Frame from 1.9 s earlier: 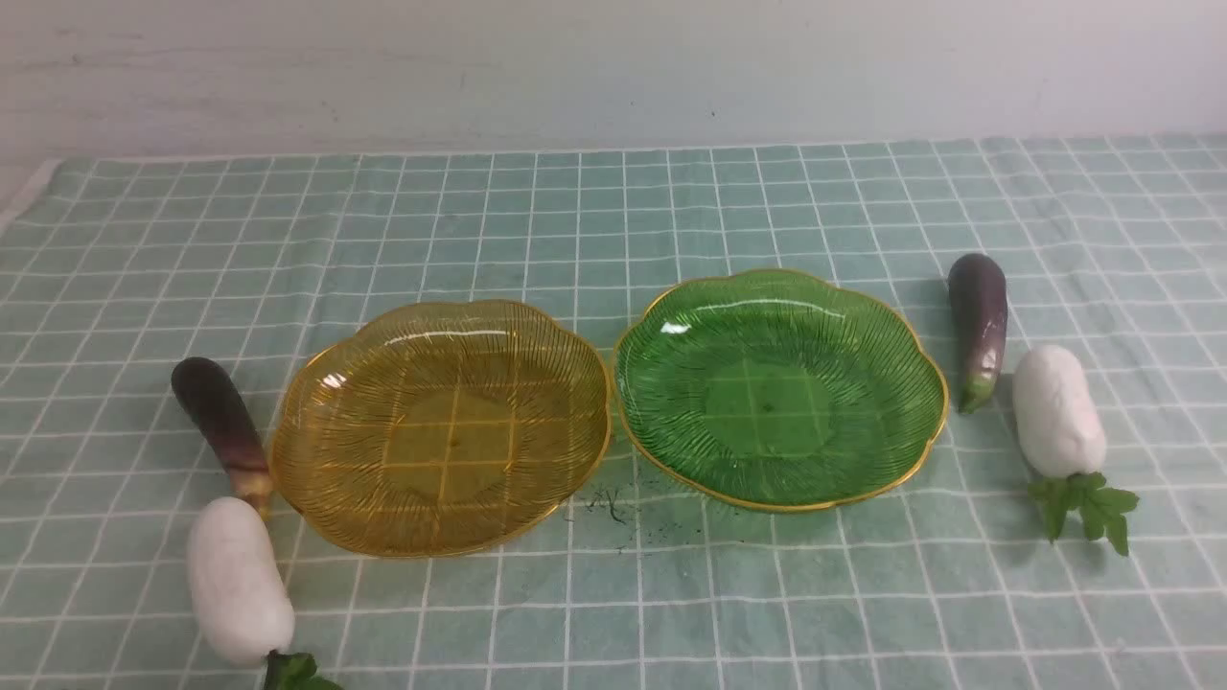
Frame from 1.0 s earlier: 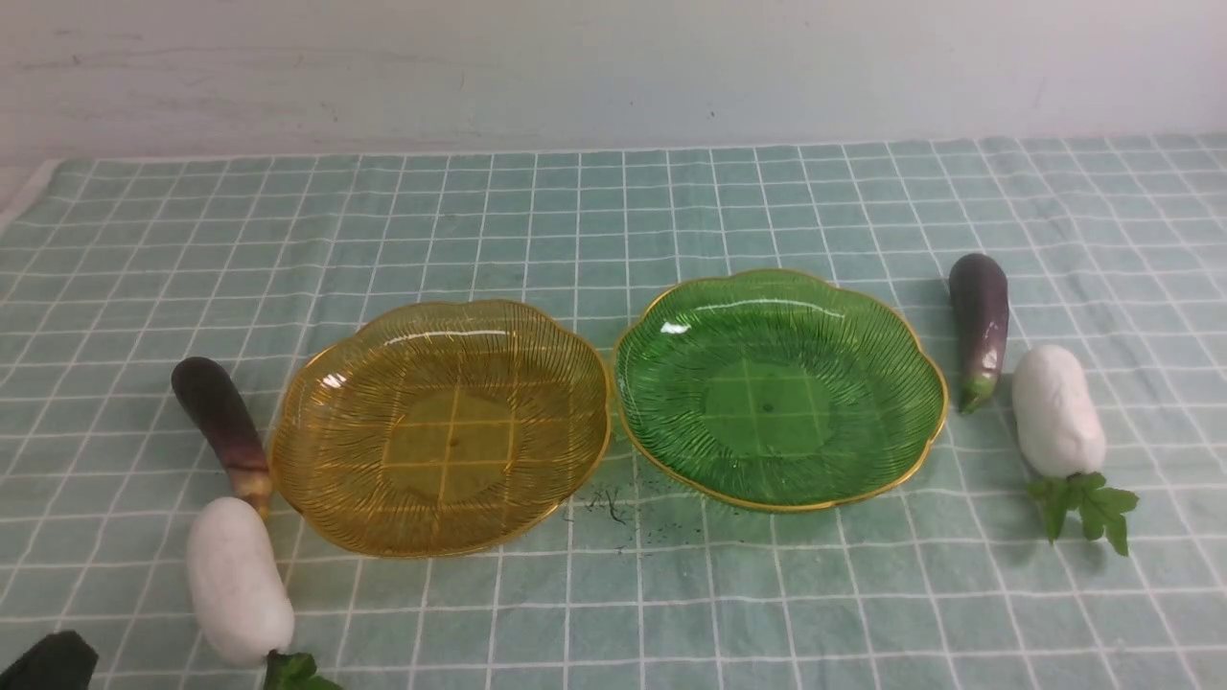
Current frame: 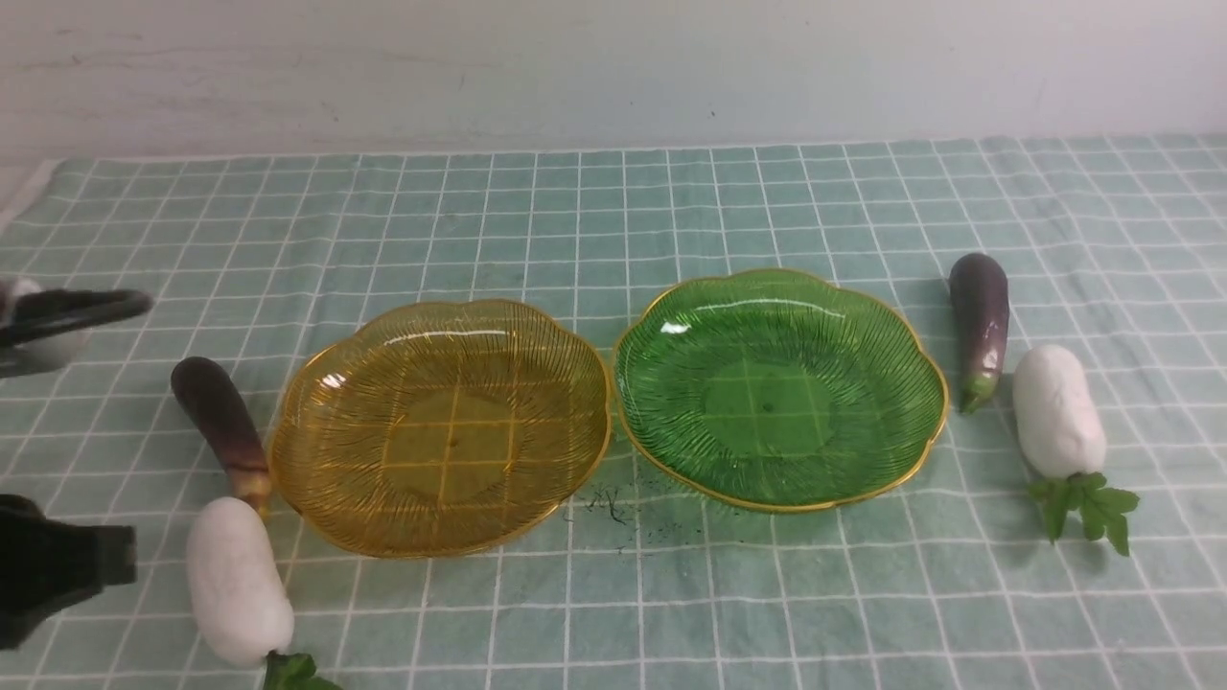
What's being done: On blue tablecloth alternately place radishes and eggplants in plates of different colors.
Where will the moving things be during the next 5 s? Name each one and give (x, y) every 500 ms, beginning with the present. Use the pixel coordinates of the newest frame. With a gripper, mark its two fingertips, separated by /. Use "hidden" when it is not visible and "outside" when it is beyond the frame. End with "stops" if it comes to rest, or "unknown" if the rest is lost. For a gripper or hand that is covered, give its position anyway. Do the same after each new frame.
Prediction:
white radish with green leaves: (243, 588) (243, 588) (246, 589) (246, 606) (337, 430) (656, 320) (702, 358) (743, 406) (761, 409) (752, 402) (752, 402)
white radish with green leaves: (1064, 429) (1064, 429) (1064, 429) (1064, 429) (1064, 429) (1064, 429) (1076, 441) (944, 329) (859, 383) (836, 391) (837, 392)
dark eggplant with yellowish stem: (222, 429) (222, 429) (222, 429) (222, 429) (222, 429) (222, 429) (222, 429) (222, 429) (222, 429) (218, 425) (198, 401)
robot's left gripper: (80, 563)/(80, 563) (211, 596)/(213, 596) (202, 610)/(296, 593) (232, 644)/(302, 631) (279, 481)/(351, 477) (628, 352)/(688, 363) (684, 392)/(738, 398) (676, 373)/(740, 379) (351, 253)/(351, 253) (211, 329)/(218, 327) (155, 401)/(253, 376)
robot's right gripper: outside outside (1204, 488)/(1204, 488) (1173, 489)/(1173, 489) (1189, 397)/(1215, 400) (1053, 391)/(1148, 400) (1033, 419)/(1098, 428) (882, 298)/(940, 311) (832, 333)/(905, 349) (920, 250)/(1004, 240) (995, 257)/(1086, 238)

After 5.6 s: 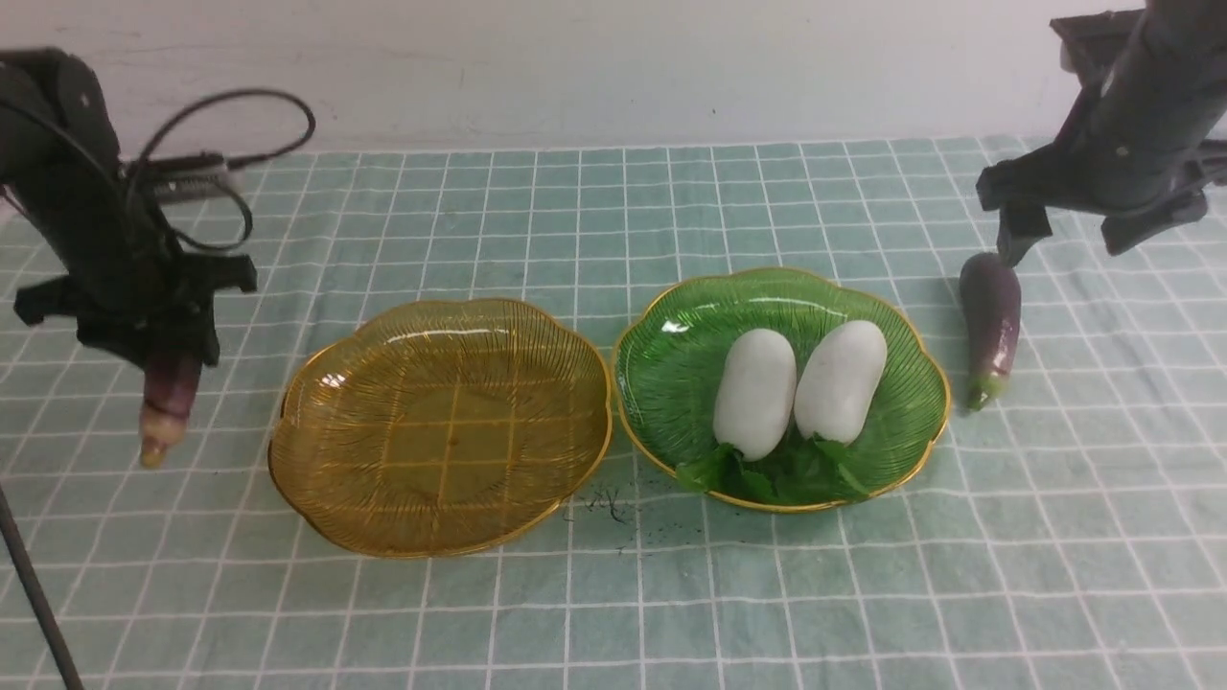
dark eggplant with yellowish stem: (174, 372) (345, 314) (427, 404) (423, 420) stops
purple eggplant with green stem: (989, 324) (995, 321) (1009, 312) (839, 159) (579, 312) (492, 405) (483, 416) stops
robot's left gripper: (167, 368)/(212, 362) (392, 305)/(430, 310) (391, 350)/(451, 363) (218, 171)/(218, 171) (53, 408)/(53, 408) outside outside outside outside (33, 583)/(33, 583) (46, 623)/(46, 623)
robot's right gripper: (1013, 258)/(1107, 246) (1007, 269)/(1087, 287) (987, 318)/(1027, 328) (833, 108)/(875, 123) (513, 329)/(553, 333) (518, 326)/(587, 336) outside outside outside stops

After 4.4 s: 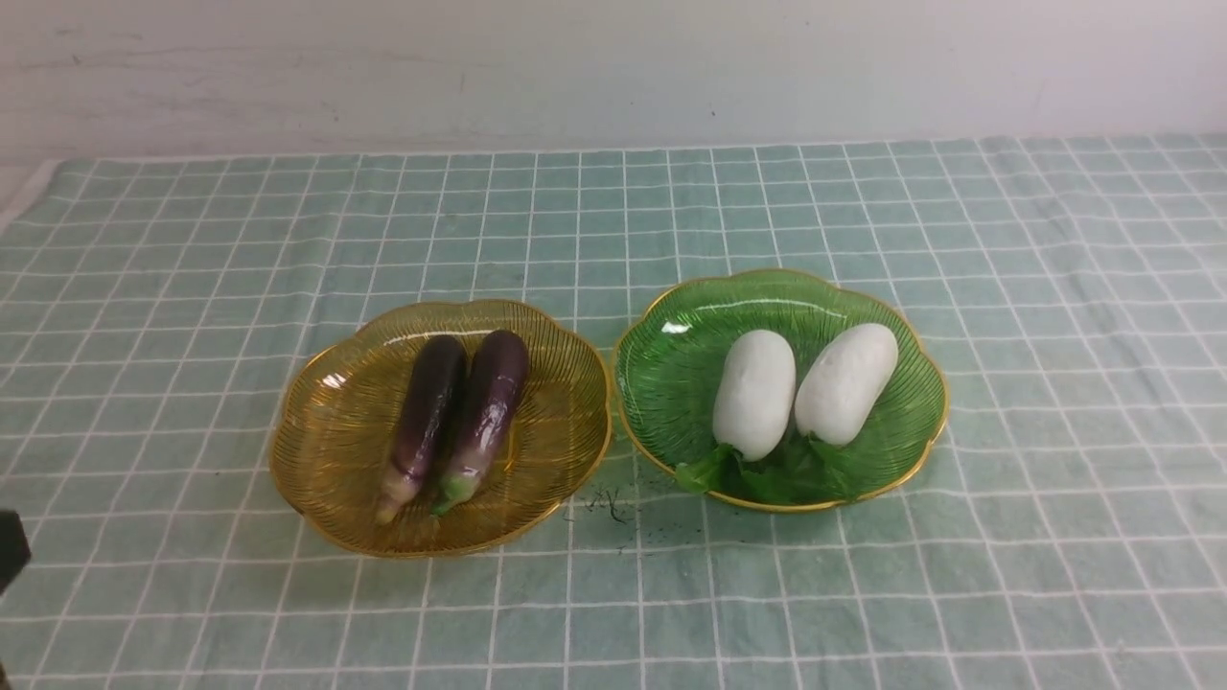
robot's left gripper: (18, 558)/(18, 558) (51, 623)/(51, 623) (67, 635)/(67, 635) outside stops

